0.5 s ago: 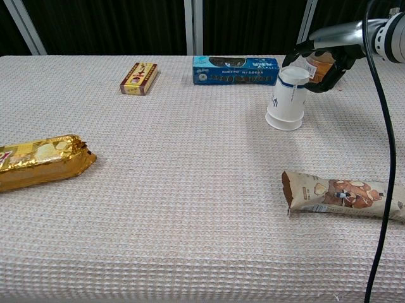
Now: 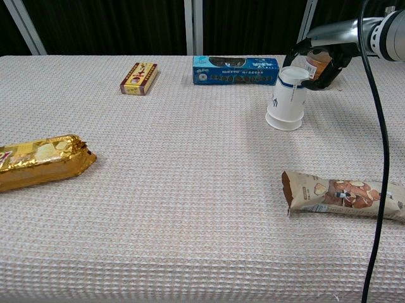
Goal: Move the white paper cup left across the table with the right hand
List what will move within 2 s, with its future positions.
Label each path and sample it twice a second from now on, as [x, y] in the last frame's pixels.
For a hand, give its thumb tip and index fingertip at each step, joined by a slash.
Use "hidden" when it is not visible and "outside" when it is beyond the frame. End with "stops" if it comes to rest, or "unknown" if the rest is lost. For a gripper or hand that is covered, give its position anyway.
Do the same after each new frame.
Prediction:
white paper cup: [289, 95] [296, 69] [271, 39] [250, 90] [251, 104]
right hand: [302, 83]/[283, 67] [313, 57]/[294, 38] [290, 23]/[273, 3] [260, 80]/[242, 63] [261, 95]/[245, 78]

